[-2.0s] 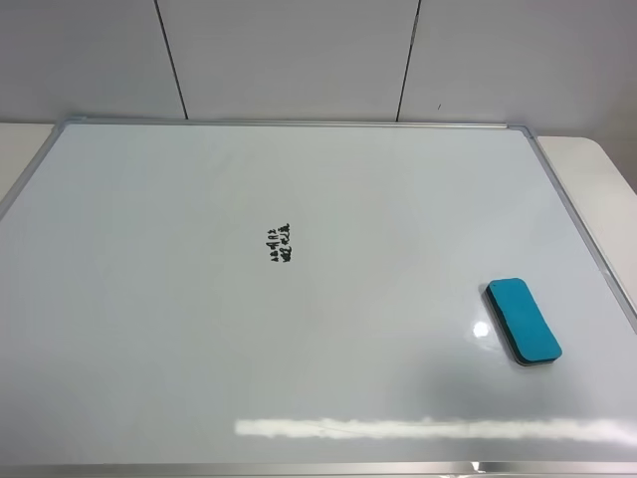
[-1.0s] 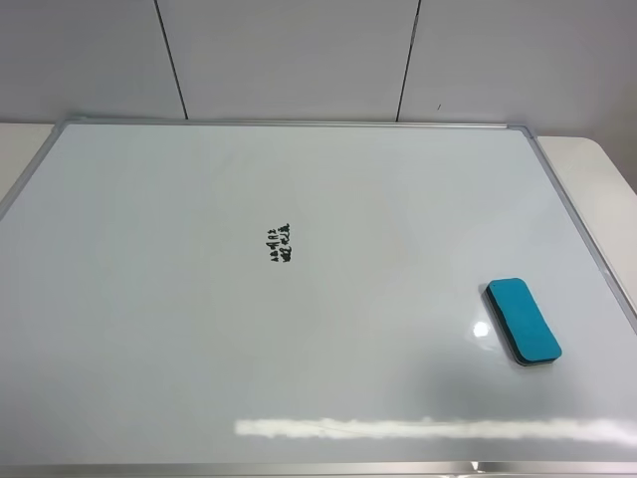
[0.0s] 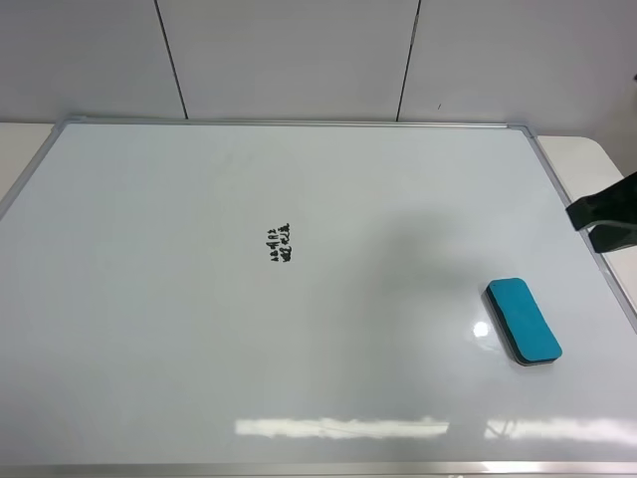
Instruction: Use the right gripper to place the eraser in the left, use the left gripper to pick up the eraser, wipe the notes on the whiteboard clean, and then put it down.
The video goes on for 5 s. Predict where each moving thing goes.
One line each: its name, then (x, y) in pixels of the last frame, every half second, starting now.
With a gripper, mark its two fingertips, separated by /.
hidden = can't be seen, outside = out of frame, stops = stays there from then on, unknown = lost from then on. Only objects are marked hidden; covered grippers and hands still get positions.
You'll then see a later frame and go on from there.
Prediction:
blue whiteboard eraser: (524, 321) (524, 321) (524, 321) (524, 321) (501, 319) (404, 332) (256, 318) (202, 289) (184, 286) (178, 295) (179, 296)
right gripper: (595, 251)/(635, 245) (550, 287)/(614, 280) (527, 304)/(586, 296) (509, 315)/(556, 308) (480, 320)/(522, 314) (382, 331)/(427, 325) (233, 311)/(277, 307) (181, 280)/(223, 281) (163, 278)/(206, 280) (151, 282)/(196, 282) (117, 260)/(178, 256)

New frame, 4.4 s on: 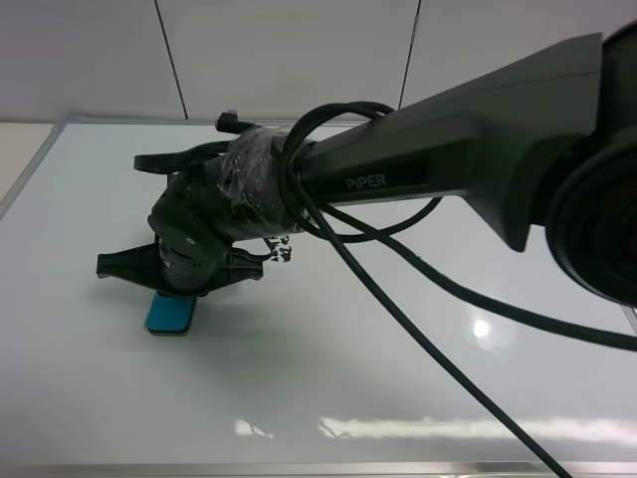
right gripper: (157, 286)/(200, 288) (124, 264)/(182, 261) (90, 243)/(164, 234) (72, 231)/(153, 219) outside outside outside outside outside outside outside

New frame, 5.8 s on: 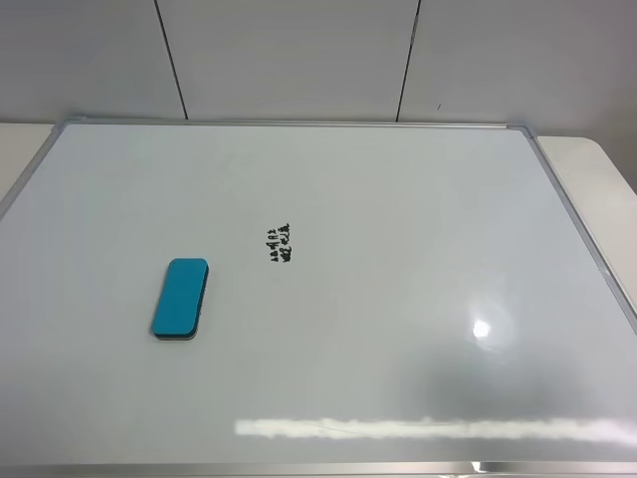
left gripper: outside outside outside outside outside (4, 270)/(90, 272) (101, 255)/(180, 255) (118, 275)/(193, 278) (135, 295)/(207, 301) (143, 298)/(212, 303) (141, 297)/(208, 301)

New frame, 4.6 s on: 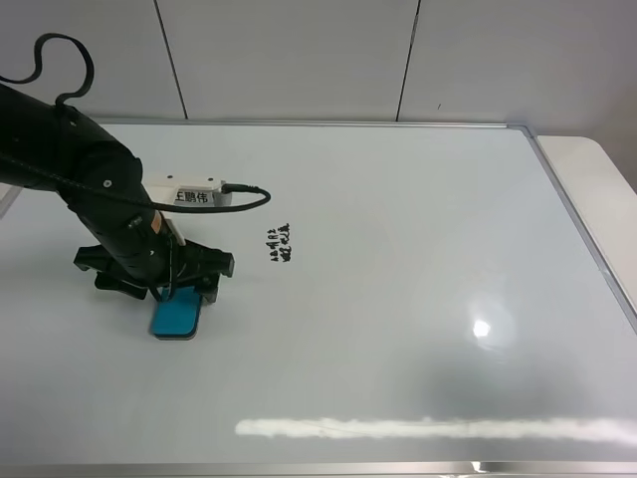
blue whiteboard eraser: (180, 298) (180, 298) (176, 298) (162, 301) (160, 298) (221, 259) (286, 267) (277, 258) (248, 236) (283, 253) (309, 268)
left gripper: (143, 298)/(212, 302) (141, 297)/(207, 301) (139, 298)/(200, 302) (138, 301)/(184, 306) (135, 298)/(181, 304) (199, 258)/(238, 267) (265, 261)/(302, 278) (257, 253)/(292, 270) (228, 231)/(261, 247) (264, 248)/(297, 264) (291, 262)/(325, 279)

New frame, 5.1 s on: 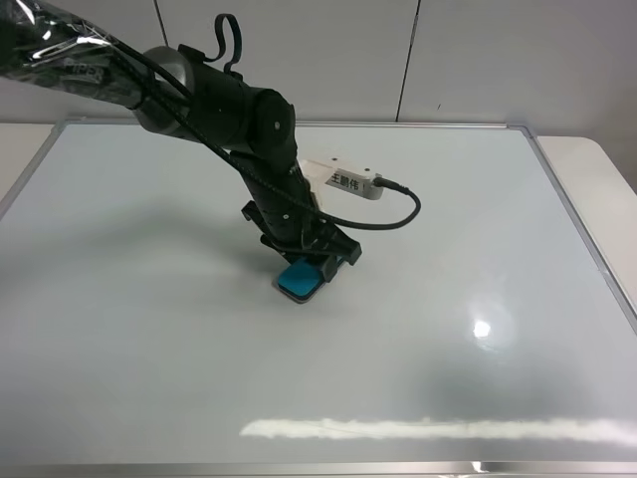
blue whiteboard eraser: (312, 270) (283, 242) (269, 223) (297, 234) (271, 217) (206, 199) (146, 212) (104, 244) (96, 259) (101, 264) (101, 264)
left gripper: (294, 264)/(328, 281) (265, 236)/(297, 253) (250, 217)/(281, 235) (278, 227)/(310, 245) (252, 212)/(283, 229) (186, 194)/(219, 211) (125, 210)/(163, 223) (82, 244)/(124, 251) (65, 259)/(123, 263) (58, 263)/(137, 265) outside

